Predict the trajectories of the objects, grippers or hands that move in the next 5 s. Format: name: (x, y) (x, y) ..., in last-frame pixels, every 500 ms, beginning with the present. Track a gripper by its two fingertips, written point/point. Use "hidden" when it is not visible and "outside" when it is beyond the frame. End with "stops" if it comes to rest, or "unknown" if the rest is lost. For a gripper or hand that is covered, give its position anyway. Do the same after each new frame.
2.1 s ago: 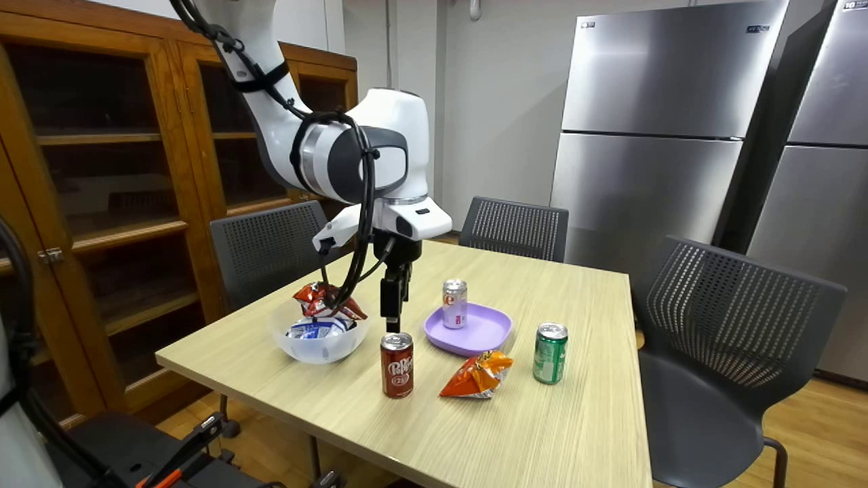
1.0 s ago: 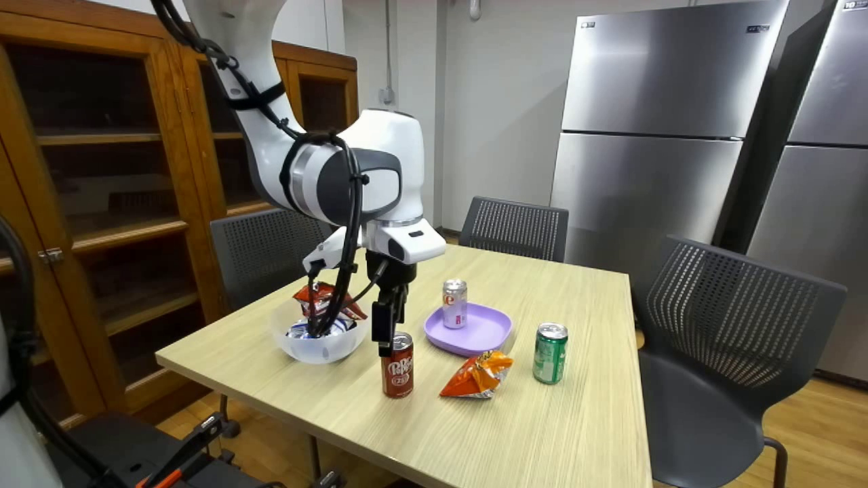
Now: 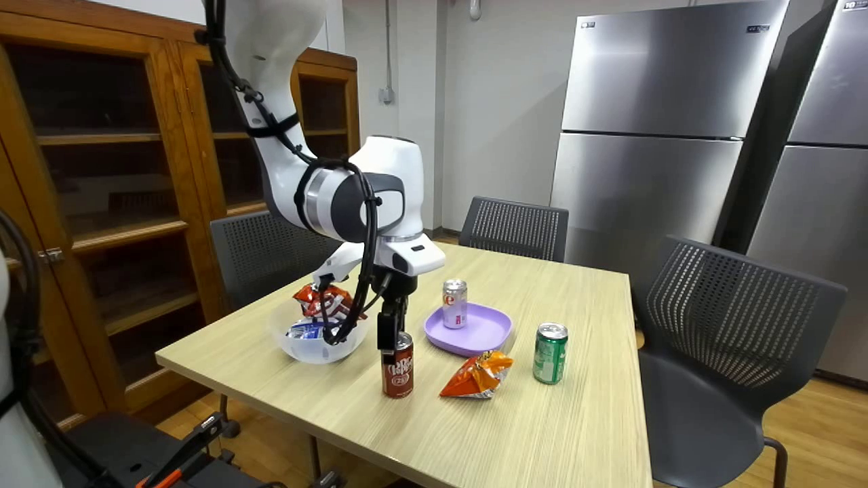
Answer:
dark red Dr Pepper can: (397, 365) (399, 365) (401, 358) (409, 330) (425, 305) (447, 300) (469, 296) (481, 299) (486, 303) (488, 307) (488, 310)
gripper: (391, 362)/(397, 333) (396, 361)/(399, 341) (398, 354)/(402, 334) (406, 328)/(409, 309) (421, 304)/(424, 285) (440, 294)/(443, 276) (467, 293)/(469, 275) (479, 299)/(481, 282) (486, 302)/(488, 286) (487, 308)/(490, 293) (490, 302)/(494, 280)

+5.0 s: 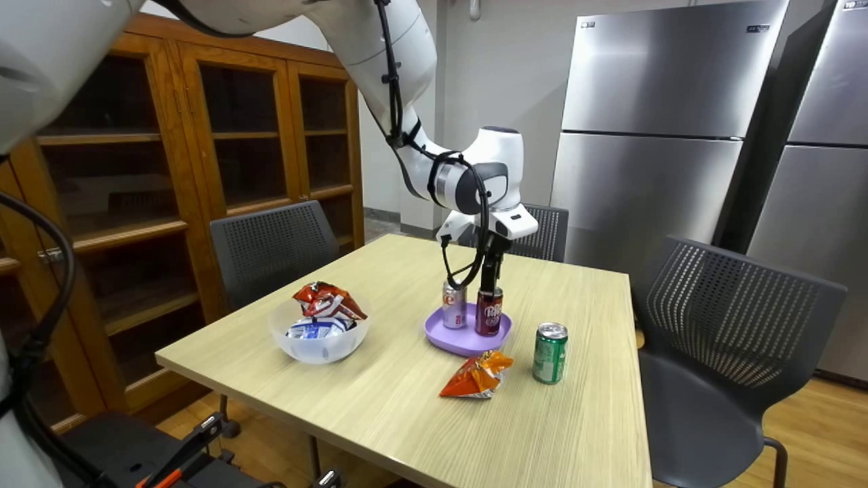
green soda can: (549, 354) (549, 354) (549, 354) (549, 354) (549, 354) (549, 354) (549, 354) (548, 352) (542, 345) (535, 337) (506, 325)
gripper: (490, 302)/(494, 280) (507, 285)/(513, 261) (526, 298)/(535, 272) (534, 326)/(546, 298) (536, 337)/(548, 309) (536, 343)/(549, 315) (540, 347)/(553, 320) (544, 354)/(555, 332) (546, 354)/(556, 335) (531, 336)/(540, 318) (501, 315)/(511, 297)

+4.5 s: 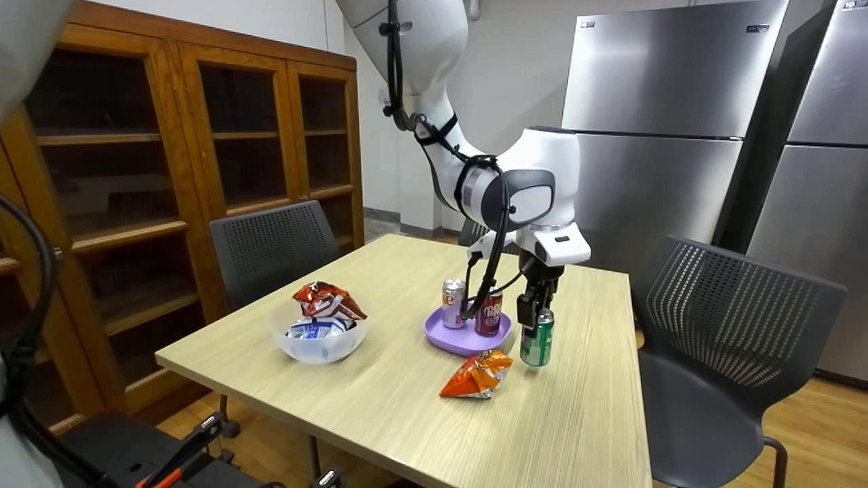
green soda can: (537, 338) (508, 325) (478, 313) (458, 306) (457, 309) (459, 312) (462, 315) stops
gripper: (532, 338)/(542, 319) (503, 316)/(513, 298) (471, 308)/(482, 291) (450, 305)/(461, 288) (450, 309)/(461, 293) (455, 310)/(465, 294) (458, 314)/(468, 299) (459, 315)/(469, 299) (459, 317)/(468, 302) (457, 316)/(471, 294) (462, 301)/(477, 277)

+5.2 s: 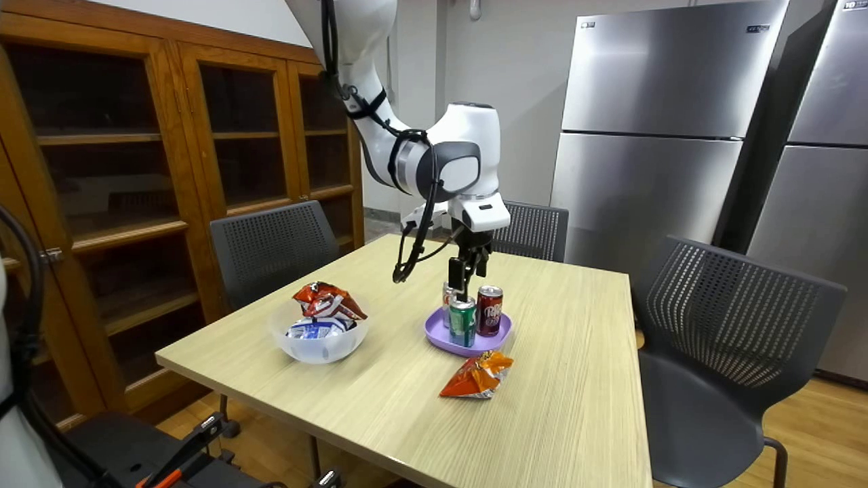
gripper: (464, 301)/(480, 278) (464, 319)/(478, 293) (464, 343)/(468, 317) (466, 352)/(462, 325) (465, 355)/(458, 329) (481, 358)/(465, 333) (493, 362)/(470, 339) (497, 364)/(470, 343) (495, 364)/(468, 344) (490, 364)/(467, 347) (480, 361)/(474, 356)

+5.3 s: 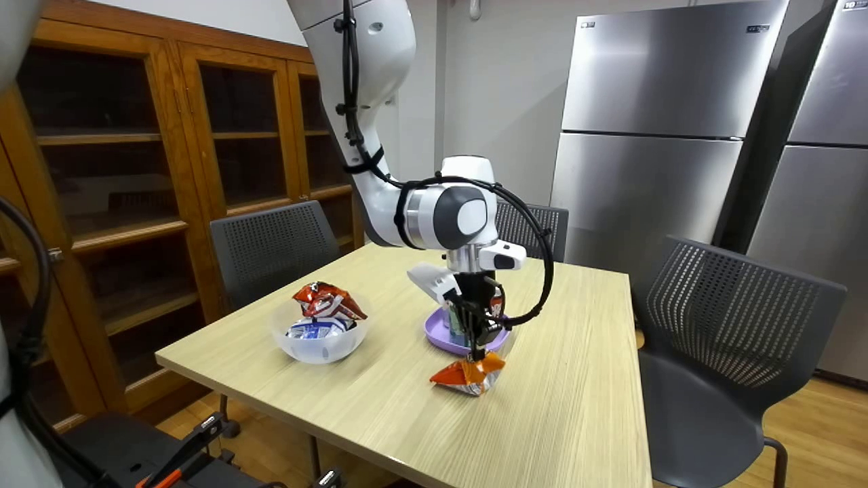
orange snack bag: (469, 374) (455, 370) (440, 363) (415, 339) (391, 316) (385, 308) (379, 299) (371, 294) (356, 299) (340, 305) (327, 311)
gripper: (478, 359)/(478, 359) (472, 362)/(472, 362) (449, 349)/(449, 349) (420, 324)/(420, 324) (398, 302)/(398, 302) (385, 289)/(385, 289) (386, 279)/(386, 279) (378, 279)/(377, 278) (362, 285)/(362, 285) (347, 290)/(346, 290) (333, 296)/(333, 296)

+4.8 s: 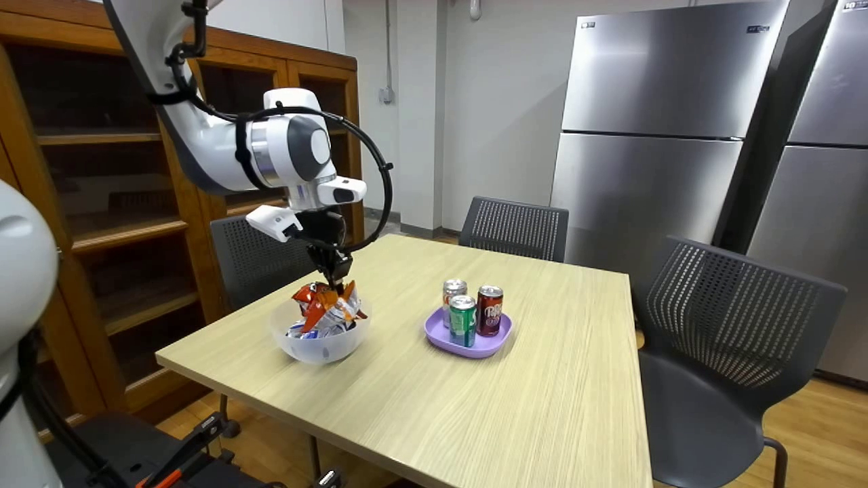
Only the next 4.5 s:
gripper: (338, 293)/(338, 293) (327, 301)/(327, 301) (322, 310)/(322, 310) (324, 315)/(318, 312) (335, 310)/(316, 299) (344, 303)/(318, 289) (345, 302)/(319, 288) (347, 293)/(320, 281) (346, 284)/(318, 271) (346, 274)/(319, 261)

